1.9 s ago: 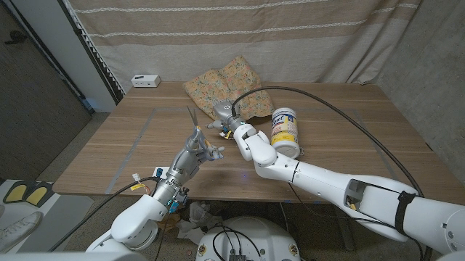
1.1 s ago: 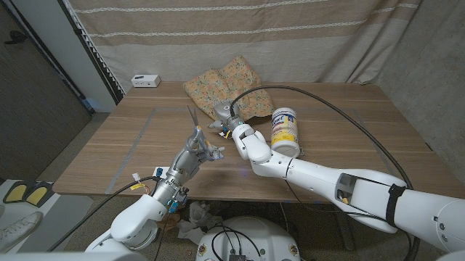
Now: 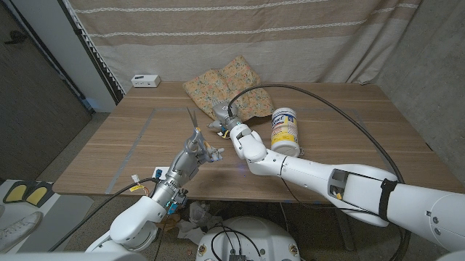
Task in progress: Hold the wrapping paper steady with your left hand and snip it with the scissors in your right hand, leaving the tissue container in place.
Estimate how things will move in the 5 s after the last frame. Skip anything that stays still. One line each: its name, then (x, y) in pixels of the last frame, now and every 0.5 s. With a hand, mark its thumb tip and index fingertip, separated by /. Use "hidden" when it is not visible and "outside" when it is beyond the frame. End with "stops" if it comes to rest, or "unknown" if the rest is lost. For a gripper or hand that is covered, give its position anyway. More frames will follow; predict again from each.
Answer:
floral wrapping paper: (227, 91) (227, 91) (227, 91) (228, 91) (228, 91) (228, 92) (226, 94) (222, 96) (218, 98) stops
grey and yellow scissors: (198, 132) (195, 132) (192, 133) (189, 134) (187, 135) (186, 135) (187, 135) (189, 134) (191, 133) stops
left robot hand: (197, 128)/(223, 150) (194, 128)/(221, 149) (191, 129)/(218, 151) (188, 130)/(215, 152) (186, 131)/(213, 153) (184, 132)/(212, 153) (185, 131)/(212, 153) (187, 130)/(214, 152) (189, 129)/(215, 151) stops
right robot hand: (209, 126)/(211, 106) (209, 124)/(213, 104) (209, 124)/(212, 103) (210, 124)/(213, 105) (214, 126)/(216, 108) (218, 126)/(218, 111) (220, 125)/(219, 112) (223, 122)/(219, 112) (225, 120)/(219, 112) (227, 116)/(220, 110) (233, 113)/(225, 106)

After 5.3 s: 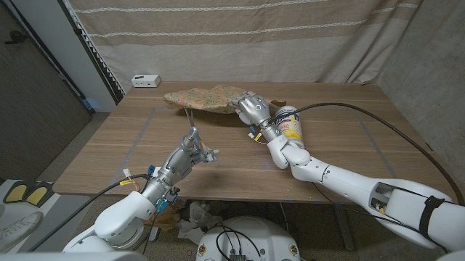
grey and yellow scissors: (195, 132) (198, 131) (200, 131) (201, 131) (201, 132) (201, 132) (205, 133) (208, 134) stops
left robot hand: (193, 128)/(219, 152) (196, 126)/(221, 152) (199, 125)/(223, 152) (200, 126)/(224, 153) (200, 126)/(223, 153) (201, 126)/(223, 154) (205, 126)/(226, 155) (208, 127)/(229, 157) stops

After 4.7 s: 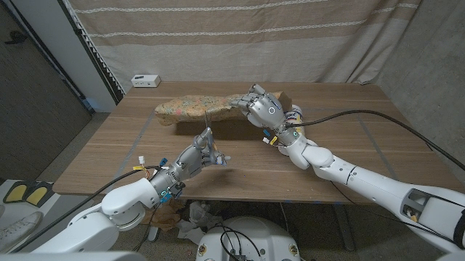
left robot hand: (209, 128)/(230, 157) (209, 128)/(230, 158) (210, 129)/(231, 159) (211, 131)/(232, 161) (212, 132)/(233, 162) (210, 131)/(232, 161) (210, 130)/(232, 160) (212, 129)/(233, 159) (215, 130)/(234, 159) (222, 137)/(234, 158) (223, 138)/(235, 157)

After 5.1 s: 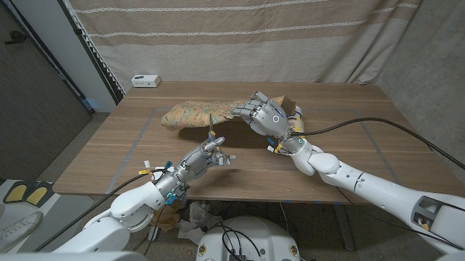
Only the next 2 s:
grey and yellow scissors: (213, 137) (210, 136) (207, 136) (204, 136) (203, 136)

